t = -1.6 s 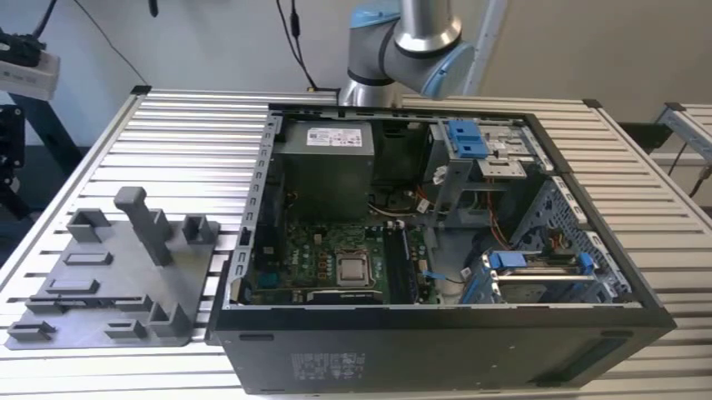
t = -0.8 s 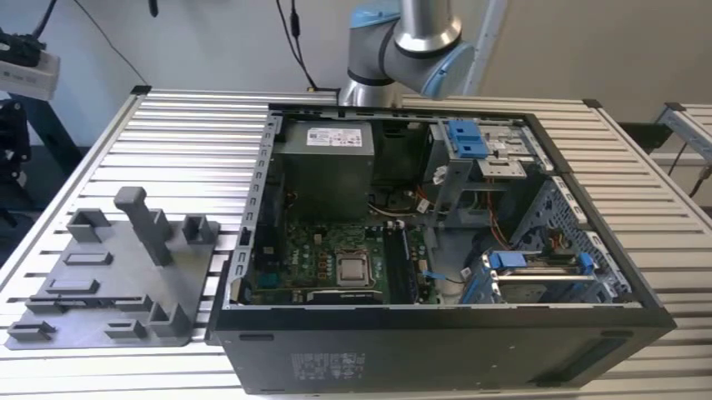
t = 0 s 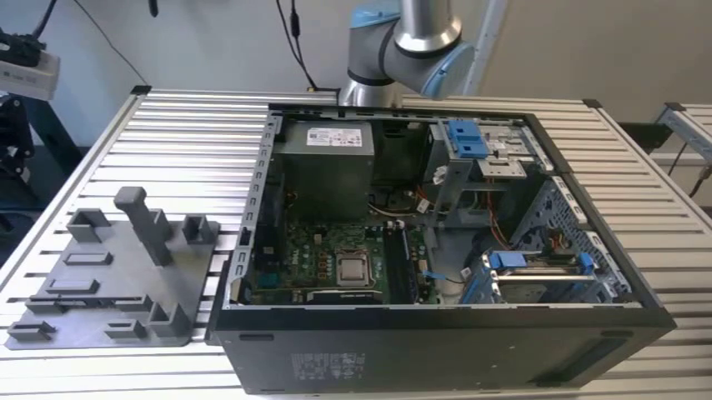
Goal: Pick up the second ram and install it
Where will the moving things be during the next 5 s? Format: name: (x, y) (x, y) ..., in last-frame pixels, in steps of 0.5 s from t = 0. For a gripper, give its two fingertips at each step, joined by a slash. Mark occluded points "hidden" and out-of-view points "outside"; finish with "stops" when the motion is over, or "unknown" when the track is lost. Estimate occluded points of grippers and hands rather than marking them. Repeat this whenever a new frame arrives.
gripper: (25, 203)/(0, 228) (25, 203)/(0, 228) (25, 203)/(0, 228) (25, 202)/(1, 227) (26, 202)/(5, 228) (29, 206)/(9, 231) (30, 208)/(10, 233) (32, 209)/(12, 235) (34, 212)/(14, 237) (37, 216)/(18, 241) (40, 219)/(22, 245)

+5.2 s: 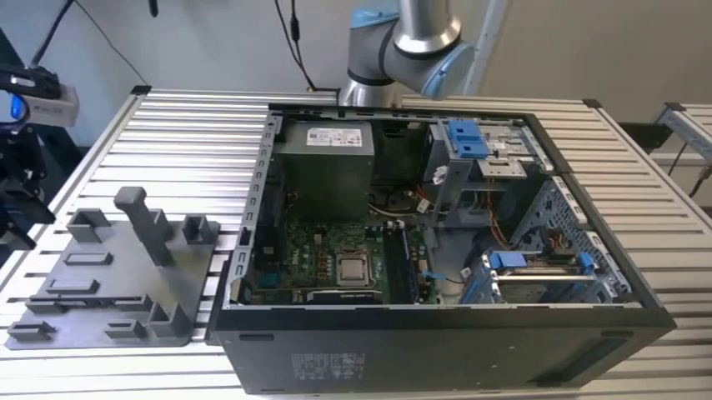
gripper: (41, 221)/(23, 246) (42, 222)/(25, 247) (43, 224)/(26, 249) (47, 228)/(31, 253) (50, 232)/(35, 257) (54, 237)/(39, 261) (58, 241)/(43, 265) (61, 244)/(46, 269) (64, 248)/(50, 272) (67, 252)/(54, 276) (71, 255)/(57, 279)

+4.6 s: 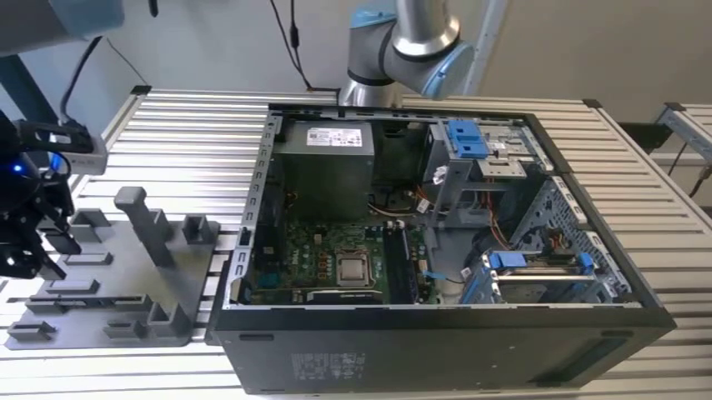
gripper: (68, 252)/(54, 277) (71, 256)/(58, 280) (74, 259)/(61, 283) (76, 263)/(64, 287) (78, 266)/(66, 290) (79, 270)/(69, 294) (81, 273)/(71, 297) (82, 276)/(72, 300) (83, 279)/(73, 303) (84, 282)/(74, 306) (85, 285)/(76, 308)

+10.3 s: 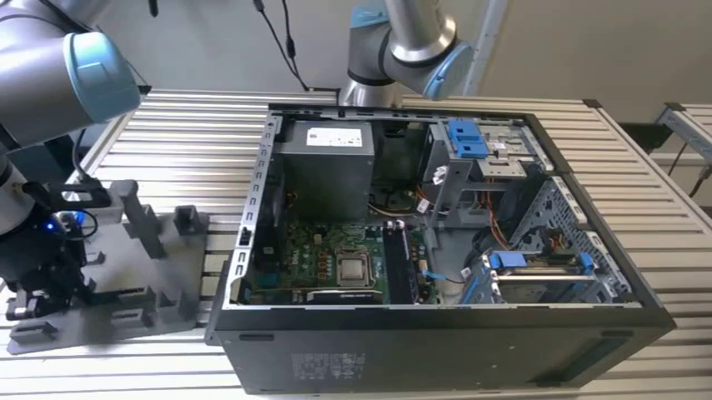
RAM stick: (99, 299) (99, 299) (99, 298) (98, 296) (97, 294) (95, 292) (94, 289) (92, 286) (90, 283) (89, 281) (87, 278)
gripper: (83, 300)/(81, 305) (82, 301)/(81, 304) (82, 301)/(81, 304) (82, 300)/(81, 304) (79, 297)/(77, 300) (76, 294)/(74, 297) (74, 291)/(72, 295) (70, 287)/(69, 290) (67, 283)/(65, 287) stops

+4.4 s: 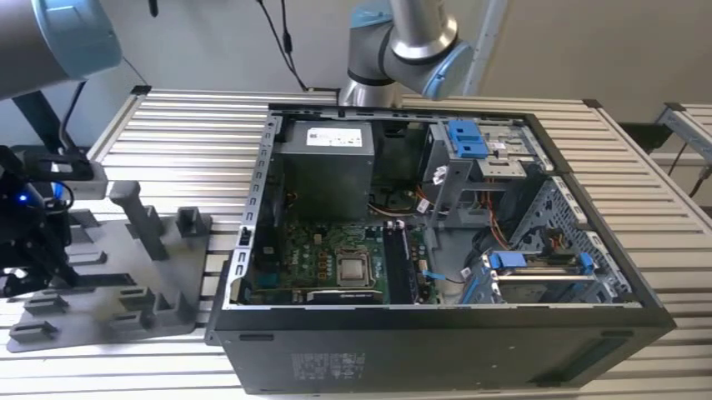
RAM stick: (89, 281) (88, 279) (86, 276) (85, 274) (83, 272) (82, 270) (80, 268) (79, 266) (77, 264) (76, 263) (72, 258)
gripper: (66, 282)/(65, 285) (66, 281)/(64, 284) (64, 278)/(62, 281) (61, 275)/(59, 278) (59, 273)/(57, 276) (57, 270)/(55, 274) (55, 268)/(53, 272) (53, 266)/(50, 269) (51, 264)/(49, 268) (50, 263)/(48, 266) (47, 259)/(44, 263)

